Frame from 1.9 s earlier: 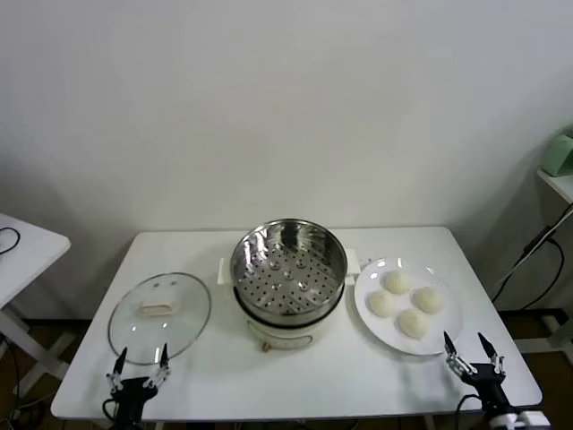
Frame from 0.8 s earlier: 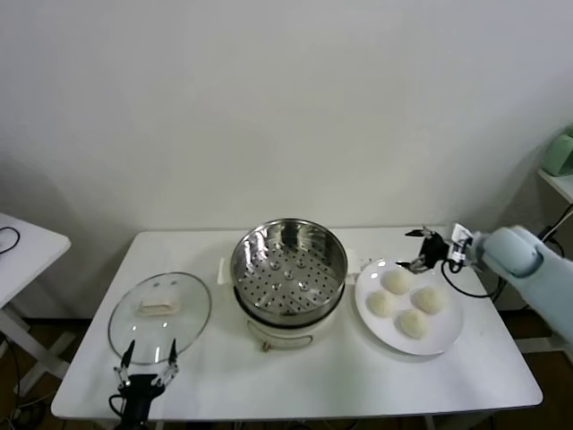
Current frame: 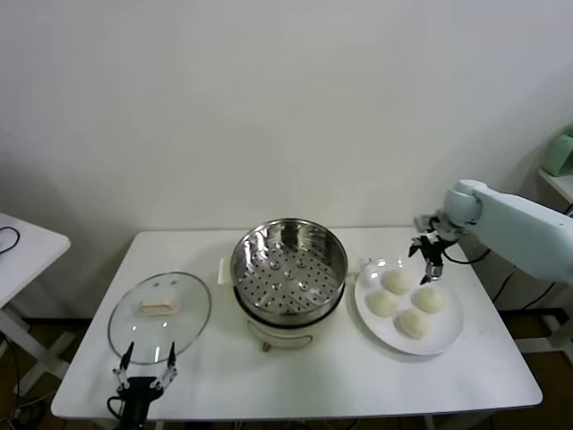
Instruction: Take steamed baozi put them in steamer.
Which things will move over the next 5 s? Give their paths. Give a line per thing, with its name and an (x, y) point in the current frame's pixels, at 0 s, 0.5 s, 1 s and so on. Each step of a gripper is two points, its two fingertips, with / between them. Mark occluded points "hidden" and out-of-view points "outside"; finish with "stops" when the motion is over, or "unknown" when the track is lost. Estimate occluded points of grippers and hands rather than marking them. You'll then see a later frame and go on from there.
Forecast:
white baozi: (397, 281) (397, 281) (395, 281) (363, 259) (332, 236) (301, 224) (289, 243) (284, 249) stops
robot's left gripper: (131, 349)/(170, 348) (133, 352)/(171, 352) (131, 352)/(170, 353) (130, 353)/(169, 354) (132, 353)/(171, 354) (131, 355)/(170, 356) (134, 357)/(172, 358) (135, 356)/(173, 358) (134, 357)/(172, 359) stops
robot's right gripper: (408, 262)/(418, 290) (395, 269)/(404, 295) (396, 271)/(404, 292) (386, 235)/(397, 255) (328, 197)/(349, 215) (283, 225)/(308, 234) (276, 245)/(299, 251) (267, 235)/(297, 246) (310, 216)/(343, 233) (369, 242)/(390, 272) (380, 273)/(390, 304)

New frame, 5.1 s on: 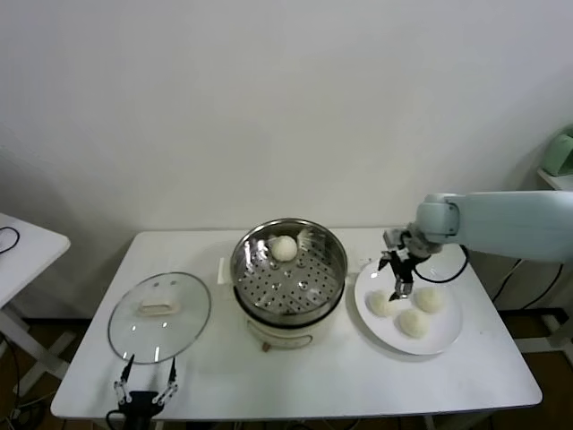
white baozi: (382, 304) (381, 304) (381, 302) (386, 262) (338, 223) (271, 254) (256, 270) (254, 273) stops
robot's right gripper: (380, 277)/(389, 308) (380, 290)/(388, 320) (382, 293)/(387, 313) (385, 246)/(392, 269) (319, 217)/(324, 242) (266, 252)/(272, 277) (250, 256)/(257, 286) (280, 241)/(288, 273) (387, 250)/(402, 283) (413, 293)/(428, 327) (411, 304)/(424, 337)

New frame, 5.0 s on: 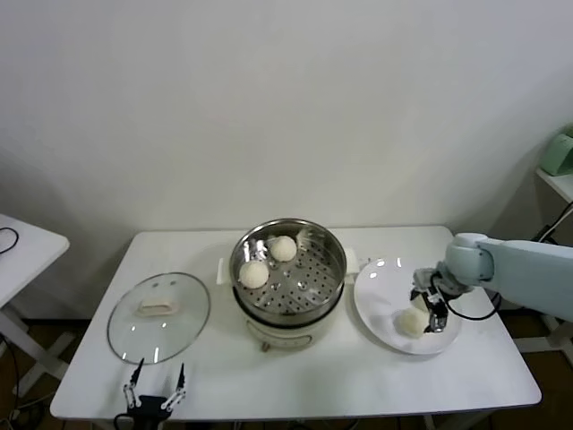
white baozi: (413, 323) (412, 322) (412, 305) (387, 274) (330, 247) (294, 290) (286, 299) stops
robot's left gripper: (140, 364)/(179, 369) (140, 365)/(178, 370) (138, 366)/(177, 371) (139, 367)/(177, 371) (136, 365)/(175, 369) (135, 365)/(174, 369) (133, 367)/(172, 370) (136, 368)/(175, 371) (137, 366)/(176, 370) (136, 372)/(175, 376) (135, 381)/(174, 385)
robot's right gripper: (411, 304)/(424, 337) (412, 310)/(421, 337) (411, 303)/(419, 325) (385, 238)/(399, 260) (314, 245)/(337, 262) (281, 290)/(305, 295) (274, 299)/(300, 301) (286, 278)/(323, 282) (387, 232)/(418, 256) (437, 260)/(454, 291) (433, 278)/(446, 308)

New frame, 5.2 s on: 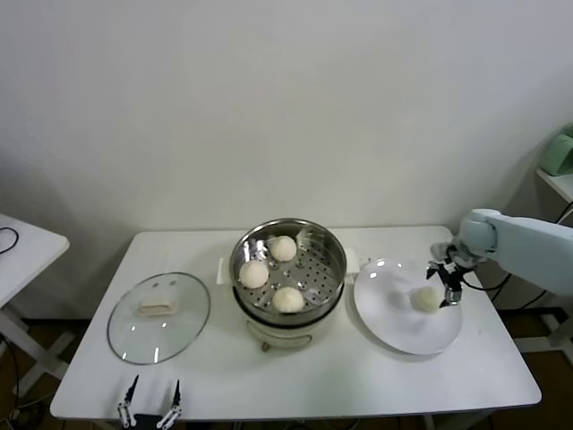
white baozi: (428, 299) (424, 298) (414, 267) (394, 240) (332, 232) (318, 257) (316, 265) stops
robot's left gripper: (135, 382)/(174, 386) (131, 382)/(171, 385) (133, 378)/(173, 382) (137, 373)/(176, 378) (136, 367)/(175, 372) (134, 366)/(173, 371) (133, 366)/(172, 370) (127, 362)/(166, 366) (115, 344)/(156, 348) (114, 335)/(156, 338) (106, 325)/(147, 330)
robot's right gripper: (427, 282)/(439, 312) (422, 288)/(430, 309) (419, 273)/(428, 293) (385, 220)/(395, 243) (327, 223)/(337, 247) (311, 249)/(322, 271) (308, 252)/(320, 279) (314, 215)/(320, 248) (318, 178)/(302, 211) (368, 182)/(338, 203) (453, 279)/(421, 285)

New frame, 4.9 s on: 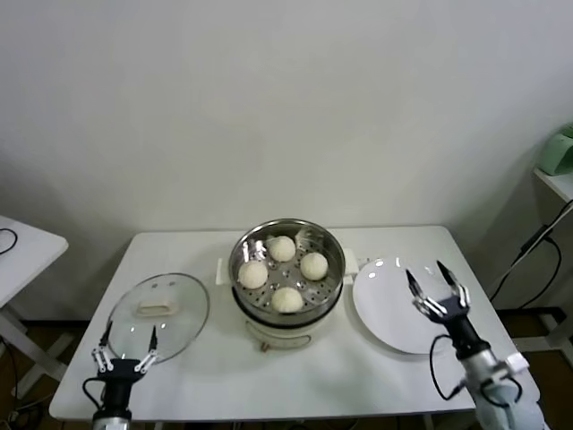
glass lid with white handle: (159, 318) (159, 318) (159, 318) (159, 318) (159, 318) (158, 317) (153, 312) (146, 300) (176, 288) (207, 276) (237, 264)
robot's left gripper: (110, 328)/(151, 332) (124, 313)/(151, 328) (135, 298)/(146, 316) (141, 295)/(148, 314) (145, 289)/(151, 307) (149, 295)/(152, 302) (149, 297)/(149, 298) (139, 283)/(140, 285) (128, 247)/(130, 249) (165, 233)/(167, 235) (225, 239)/(226, 242)
robot's right gripper: (442, 266)/(411, 273) (477, 310)/(443, 311) (490, 326)/(456, 325) (494, 329)/(460, 327) (493, 334)/(458, 332) (494, 335)/(459, 332) (496, 335)/(462, 331) (494, 335)/(459, 331) (490, 335)/(456, 333) (485, 338)/(451, 337) (484, 339)/(450, 337)

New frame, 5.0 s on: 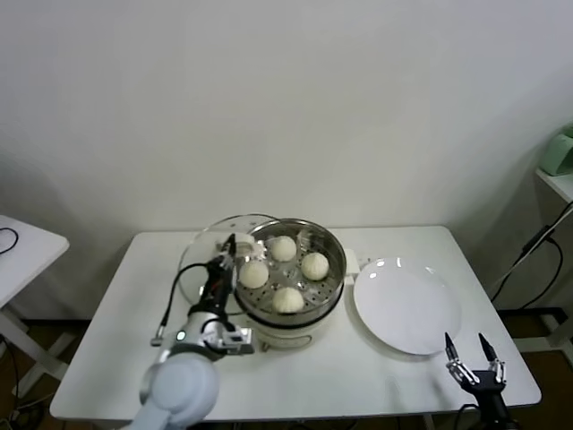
glass lid with white handle: (237, 264) (268, 263) (292, 262) (291, 267) stops
robot's left gripper: (225, 239)/(226, 242) (268, 238)/(269, 240) (283, 236)/(284, 238) (286, 242)/(286, 244) (281, 242)/(282, 244) (280, 244)/(281, 246) (276, 236)/(279, 249) (268, 234)/(276, 259) (239, 235)/(261, 261) (181, 263)/(220, 275) (136, 310)/(173, 310)

